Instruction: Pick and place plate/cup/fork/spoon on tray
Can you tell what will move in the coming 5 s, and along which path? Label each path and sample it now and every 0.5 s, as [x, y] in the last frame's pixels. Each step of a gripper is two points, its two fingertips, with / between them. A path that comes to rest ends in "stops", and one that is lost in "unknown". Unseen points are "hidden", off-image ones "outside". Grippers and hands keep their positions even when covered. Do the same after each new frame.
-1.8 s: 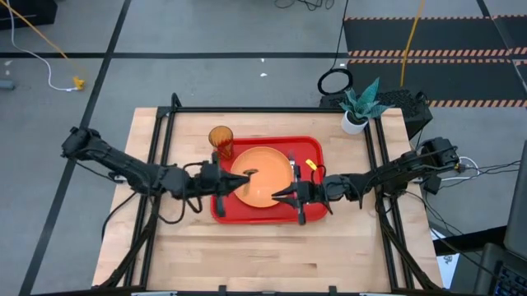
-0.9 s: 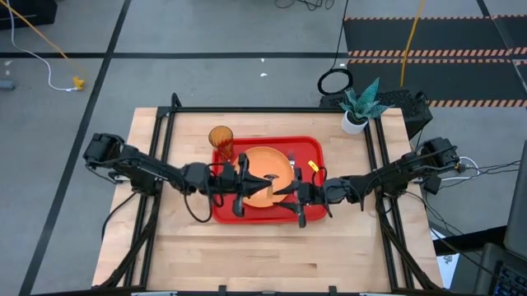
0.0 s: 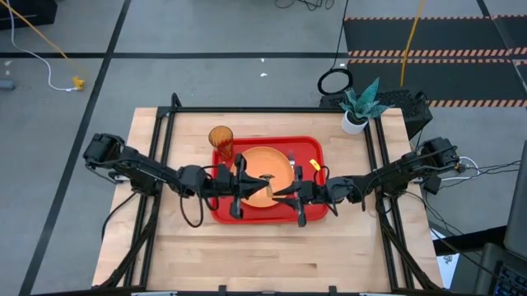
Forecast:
spoon with orange handle: [268, 185] [270, 185] [272, 184] [280, 174] [294, 166] [307, 159] [309, 160] [309, 166] [307, 172] [310, 175] [312, 178]
robot's left gripper: [268, 183]/[268, 183] [271, 184]/[271, 184] [271, 185]/[271, 187] [261, 182]/[261, 187] [259, 180]/[259, 185] [259, 173]/[260, 177] [260, 172]/[260, 176] [266, 175]/[266, 179] [270, 175]/[270, 179] [262, 172]/[263, 176] [259, 179]/[259, 183]
robot's right gripper: [272, 196]/[272, 193] [272, 196]/[272, 194] [275, 194]/[275, 193] [286, 188]/[286, 187] [295, 184]/[295, 183] [308, 182]/[308, 181] [310, 184]/[310, 183] [309, 188]/[310, 188] [308, 195]/[309, 195] stops

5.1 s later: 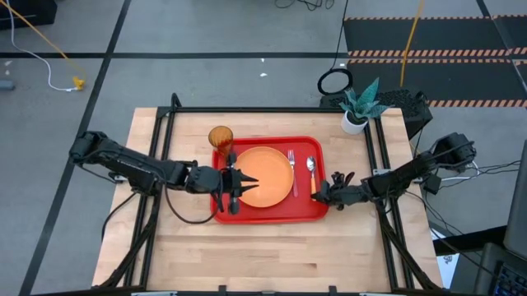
robot's left gripper: [258, 181]/[259, 185] [256, 189]/[256, 193] [255, 191]/[255, 195] [255, 191]/[255, 195] [254, 194]/[254, 198] [253, 197]/[253, 202] [253, 197]/[253, 202] [252, 201]/[252, 205] stops

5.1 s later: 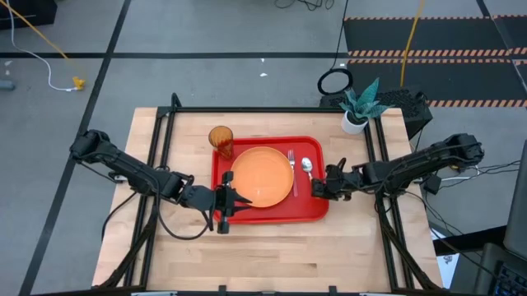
robot's left gripper: [252, 203]/[251, 208] [252, 203]/[252, 208] [252, 203]/[252, 207] [252, 203]/[251, 207] [254, 193]/[254, 197] [255, 181]/[256, 185] stops
robot's right gripper: [311, 195]/[316, 196] [311, 195]/[316, 195] [310, 201]/[313, 198] [313, 193]/[313, 193] [313, 190]/[313, 190] [309, 189]/[309, 189] [309, 190]/[309, 190] [308, 190]/[308, 190] [309, 184]/[309, 184] stops

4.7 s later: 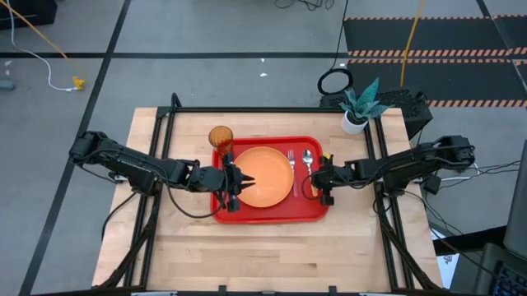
robot's left gripper: [254, 179]/[255, 183] [254, 178]/[255, 182] [256, 175]/[256, 180] [245, 170]/[245, 174] [231, 170]/[231, 174] [223, 172]/[223, 176] stops
robot's right gripper: [310, 182]/[310, 182] [308, 183]/[308, 183] [314, 171]/[314, 171] [315, 169]/[315, 169] [315, 171]/[315, 171] [320, 173]/[320, 173] [323, 174]/[323, 174] [325, 173]/[325, 173] [331, 172]/[331, 172] stops

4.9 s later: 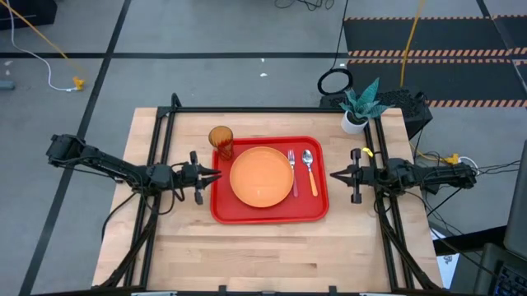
robot's left gripper: [221, 173]/[222, 176] [219, 172]/[219, 176] [212, 169]/[212, 173] [207, 169]/[207, 173] stops

